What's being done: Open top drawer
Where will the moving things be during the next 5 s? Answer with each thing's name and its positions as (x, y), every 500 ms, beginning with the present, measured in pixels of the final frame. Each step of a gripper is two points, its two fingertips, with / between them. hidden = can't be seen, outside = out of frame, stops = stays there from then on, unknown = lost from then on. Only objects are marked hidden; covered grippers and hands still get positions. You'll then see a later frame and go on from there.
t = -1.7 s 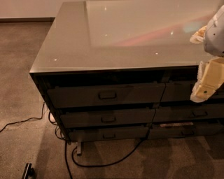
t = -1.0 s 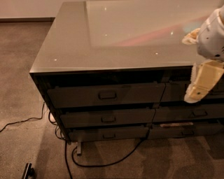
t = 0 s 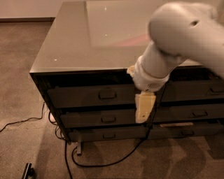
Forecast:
robot gripper with yellow fingers: (128, 71)/(140, 121) (124, 77)/(136, 126) (123, 79)/(134, 126) (124, 79)/(133, 125) (123, 77)/(131, 120) (118, 79)/(127, 119) (119, 80)/(126, 117) (121, 80)/(127, 116) (119, 79)/(126, 114) (117, 78)/(123, 112) (118, 81)/(123, 112)

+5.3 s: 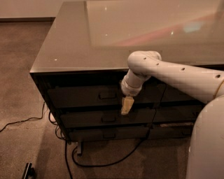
grey drawer with metal handle: (106, 95) (107, 99) (107, 103) (107, 102) (107, 102) (107, 101) (107, 101) (107, 104) (108, 107) (108, 109) (108, 110)
green snack bag: hidden hidden (107, 85) (107, 83) (107, 83) (107, 83) (107, 83) (107, 86) (108, 89) (108, 91) (109, 93)
robot gripper with yellow fingers: (120, 84)/(124, 113) (122, 89)/(125, 109) (123, 96)/(125, 110) (123, 95)/(125, 108) (122, 94)/(124, 108) (122, 93)/(125, 112) (124, 92)/(128, 125) (126, 96)/(129, 127) (128, 104)/(130, 125) (129, 110)/(131, 124) (130, 112)/(132, 126)

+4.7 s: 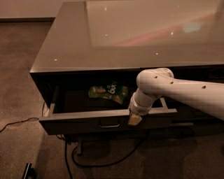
robot gripper with yellow fingers: (129, 111)/(131, 124) (130, 113)/(132, 126) (130, 113)/(132, 127) (129, 112)/(132, 127) (129, 111)/(132, 128) (129, 105)/(132, 131) (129, 99)/(132, 134) (129, 92)/(132, 134) (129, 92)/(132, 123) (130, 96)/(131, 109) (130, 98)/(131, 103)

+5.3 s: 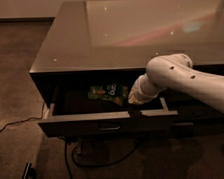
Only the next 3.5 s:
grey drawer with metal handle: (108, 111) (108, 113) (108, 115) (109, 118) (109, 121) (109, 124) stops
green snack bag: (109, 93) (109, 96) (109, 98) (109, 101) (109, 106) (110, 109) stops
robot gripper with yellow fingers: (129, 98)/(130, 102) (129, 103)/(130, 107) (128, 108)/(129, 113) (129, 114)/(130, 119) (133, 122)/(134, 126) (135, 127)/(136, 131) (134, 127)/(135, 131) (135, 119)/(135, 132)

